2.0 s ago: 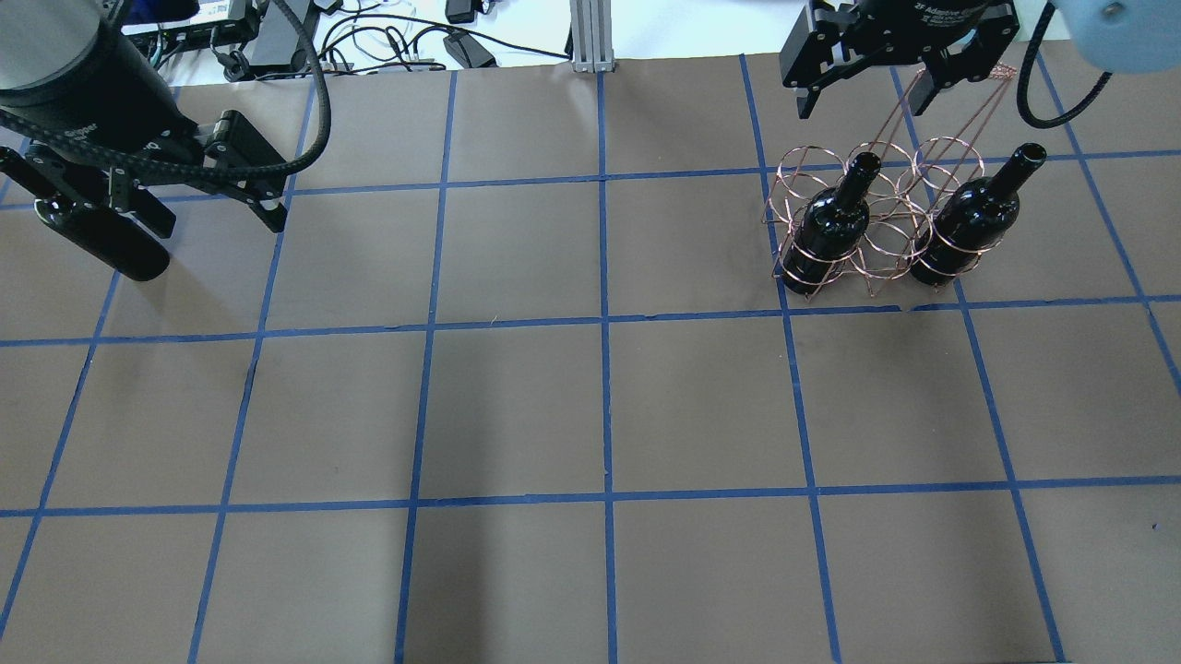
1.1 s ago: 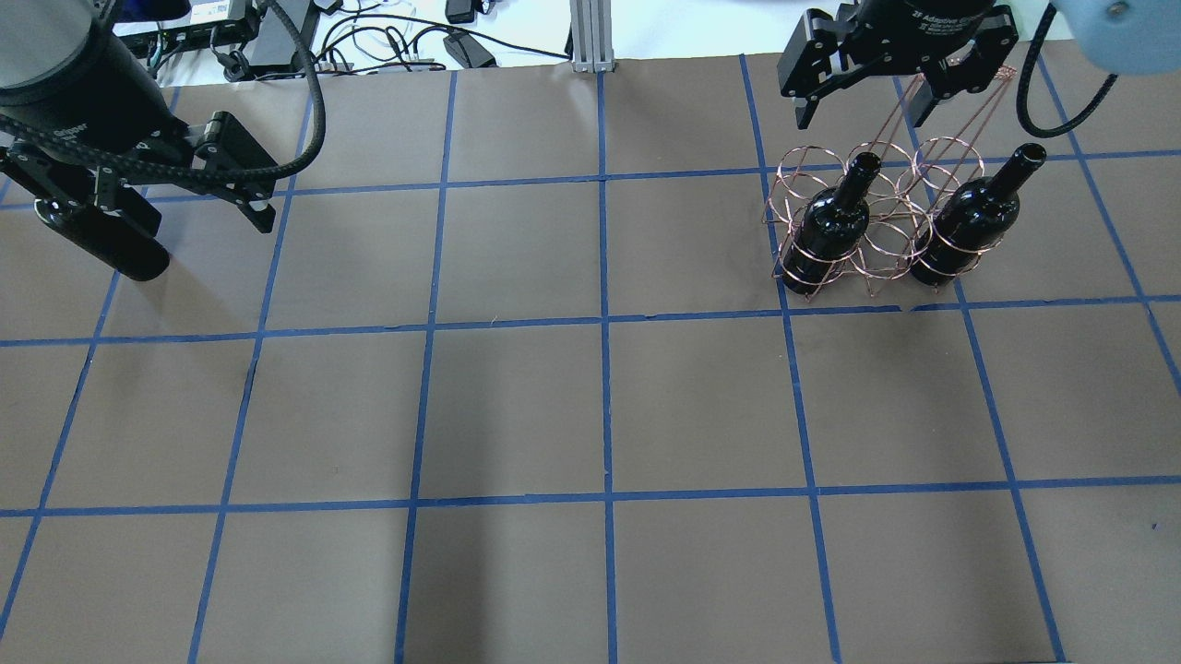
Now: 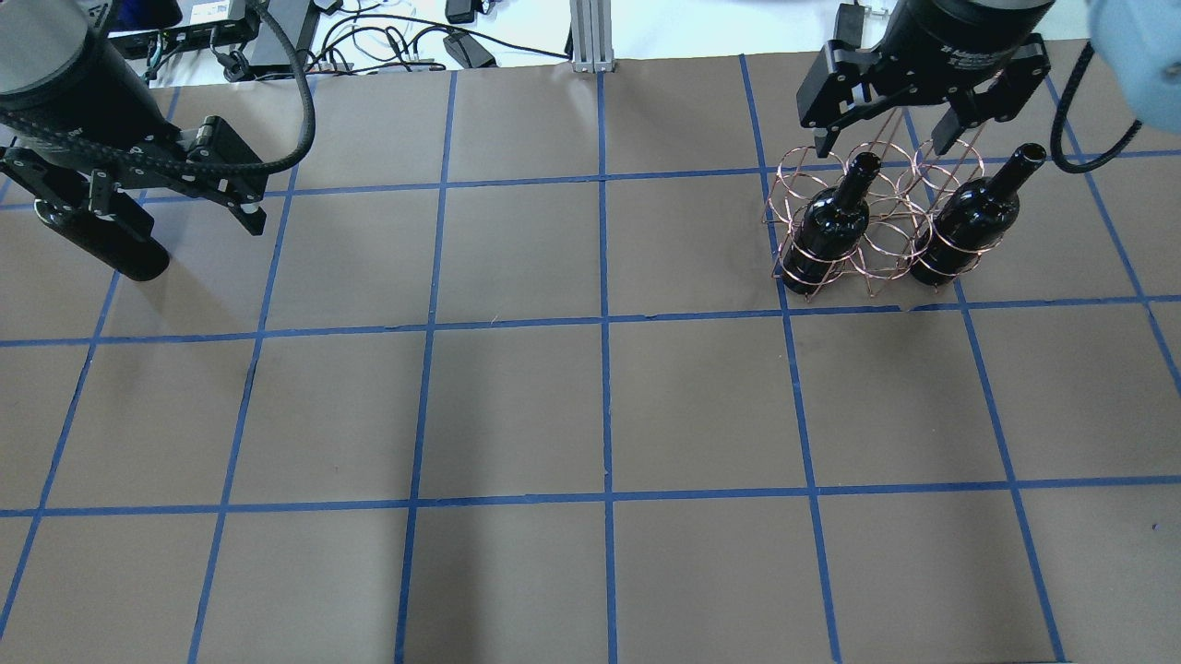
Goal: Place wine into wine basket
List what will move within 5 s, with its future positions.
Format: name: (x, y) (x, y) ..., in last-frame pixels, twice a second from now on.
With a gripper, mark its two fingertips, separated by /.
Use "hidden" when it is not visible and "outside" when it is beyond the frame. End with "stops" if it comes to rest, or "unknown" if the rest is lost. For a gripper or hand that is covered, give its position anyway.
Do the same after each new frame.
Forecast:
robot's left gripper: (154, 232)/(257, 226) (156, 229)/(256, 223) (99, 208)/(199, 196) outside/(87, 155) outside/(12, 158) outside/(17, 151) outside/(40, 160) outside/(52, 170) (5, 178)/(55, 174) (16, 178)/(50, 176) (14, 174)/(49, 171)
robot's right gripper: (821, 153)/(930, 150) (829, 168)/(935, 167) (840, 155)/(949, 154) (839, 149)/(949, 150) (828, 137)/(939, 140) (818, 128)/(926, 128) (838, 172)/(946, 166) (839, 189)/(947, 182) (833, 201)/(936, 193) (831, 186)/(935, 179) (827, 174)/(925, 168)

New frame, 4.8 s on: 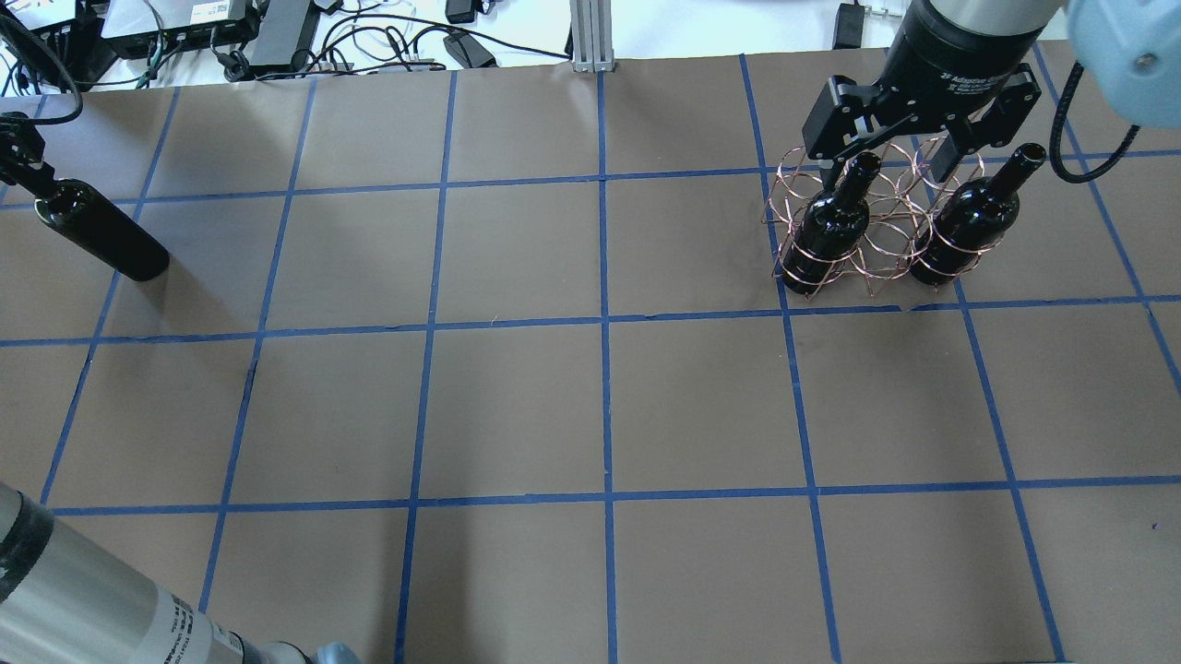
dark wine bottle: (89, 218) (89, 218) (90, 218) (124, 213) (191, 215) (297, 241) (372, 278) (399, 314) (423, 345) (424, 353) (426, 364)
robot's left gripper: (16, 177)/(49, 174) (17, 171)/(50, 168) (28, 171)/(52, 169) (36, 158)/(61, 155) (123, 156)/(150, 150) (240, 183)/(268, 176) (331, 230)/(359, 222) (371, 272)/(399, 265) (381, 297)/(409, 290) (383, 300)/(411, 293) (358, 296)/(430, 277)
robot's right gripper: (827, 185)/(930, 179) (823, 159)/(925, 153) (823, 151)/(925, 145) (826, 153)/(929, 147) (826, 154)/(929, 148) (827, 155)/(930, 149) (827, 155)/(930, 149) (827, 155)/(931, 148) (827, 154)/(931, 148) (826, 157)/(930, 150) (826, 172)/(930, 164)

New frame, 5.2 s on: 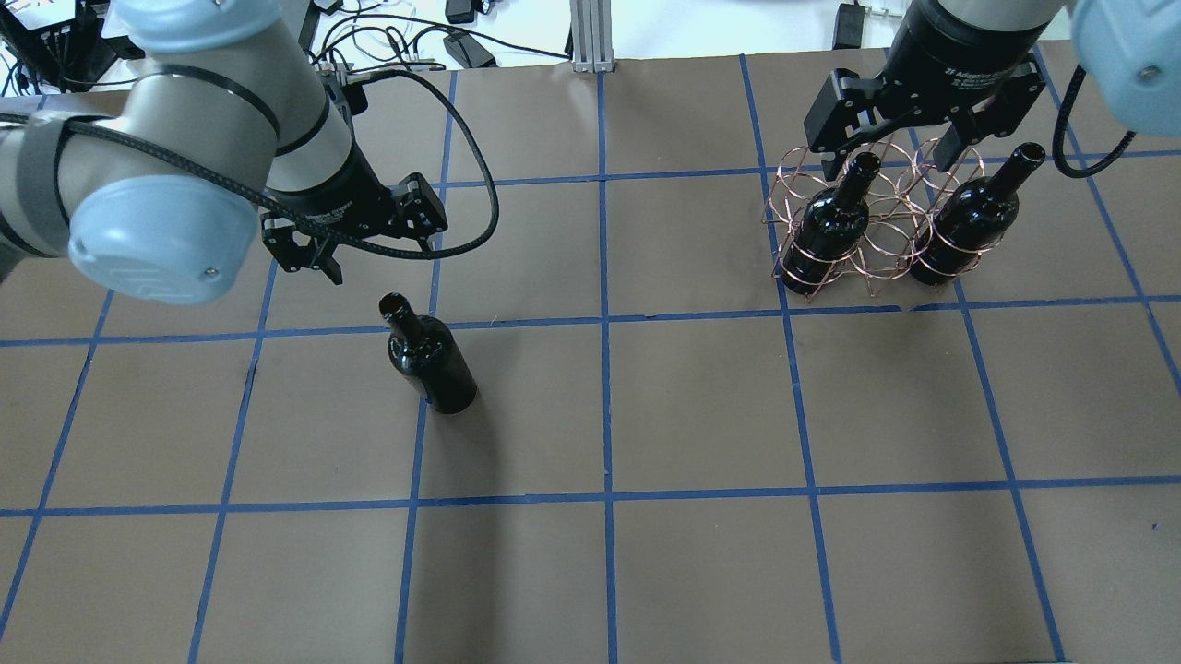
dark wine bottle: (428, 356) (426, 359) (428, 358) (428, 358) (428, 358) (428, 358) (428, 358) (428, 358) (428, 358) (442, 353) (492, 338)
robot's left gripper: (343, 275)/(426, 252) (271, 183)/(366, 159) (151, 149)/(252, 133) (53, 153)/(156, 145) (29, 166)/(135, 157) (27, 178)/(133, 169) (12, 186)/(120, 176) outside/(88, 182) outside/(89, 185) outside/(106, 185) (55, 198)/(157, 180)
robot's right gripper: (828, 175)/(932, 167) (794, 175)/(898, 174) (635, 209)/(733, 224) (484, 221)/(566, 255) (403, 261)/(478, 300) (365, 303)/(443, 334) (363, 309)/(438, 331) (380, 317)/(426, 329) (387, 322)/(417, 330) (396, 326)/(424, 332) (432, 302)/(462, 307)

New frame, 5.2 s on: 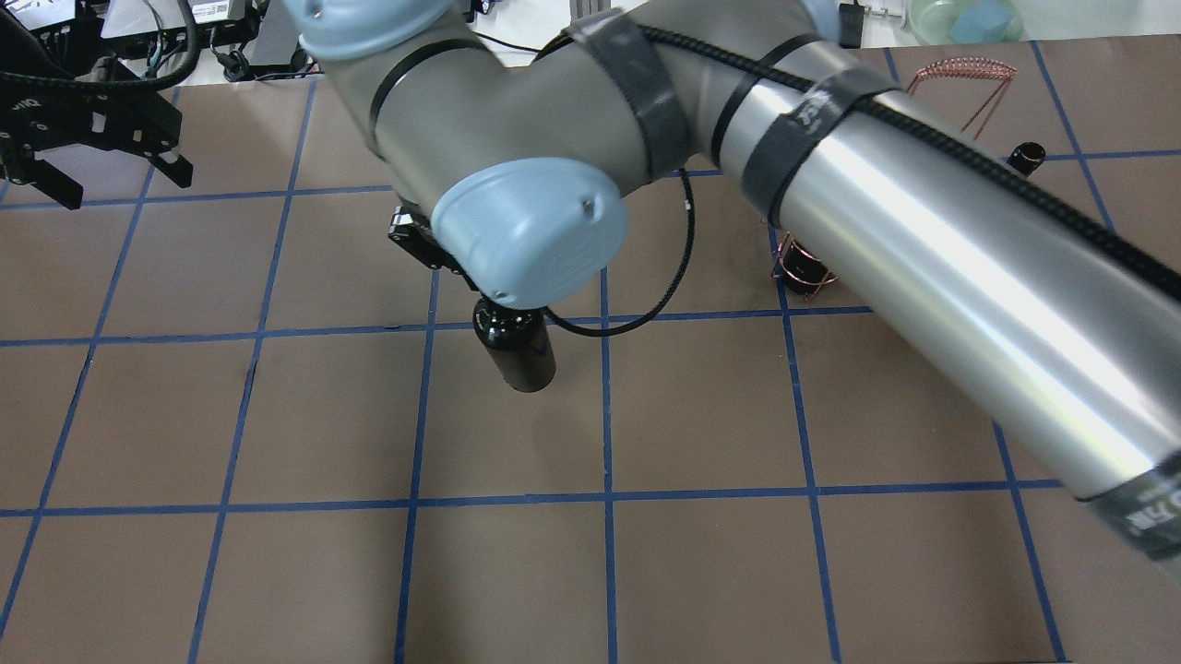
dark wine bottle: (511, 332) (610, 311) (720, 266) (845, 219) (932, 186) (948, 160) (936, 165) (931, 168) (929, 171) (923, 183) (912, 199)
robot's left gripper: (83, 199)/(184, 179) (135, 207)/(238, 185) (236, 224)/(337, 210) (236, 233)/(337, 224) stops
robot's right gripper: (475, 288)/(507, 293) (583, 270)/(616, 274) (684, 222)/(719, 224) (828, 162)/(868, 159) (950, 121)/(992, 113) (971, 93)/(1010, 88) (956, 100)/(991, 94) (959, 107)/(993, 100) (957, 110)/(990, 104) (946, 121)/(978, 115) (928, 141)/(956, 134)

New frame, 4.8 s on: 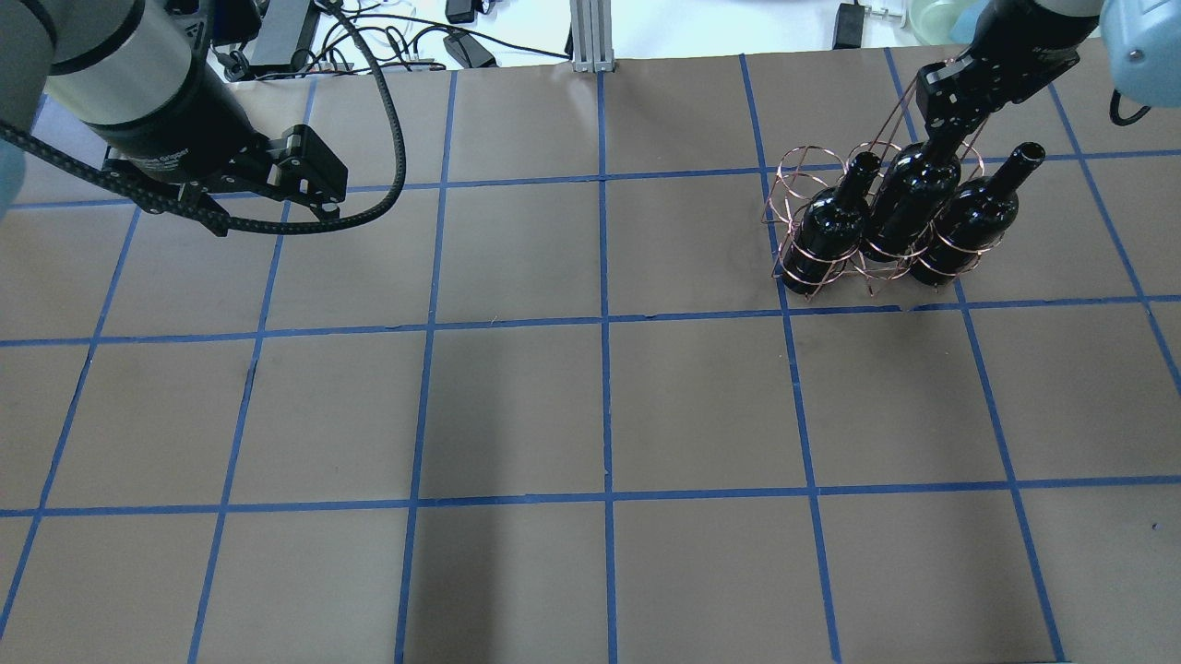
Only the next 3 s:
dark wine bottle: (915, 194) (909, 205) (905, 220) stops
robot's right gripper: (934, 134)/(964, 127) (925, 143)/(954, 137) (913, 130)/(987, 112) (920, 114)/(1009, 91) (901, 132)/(1007, 118) (805, 159)/(911, 152) (795, 165)/(901, 158)

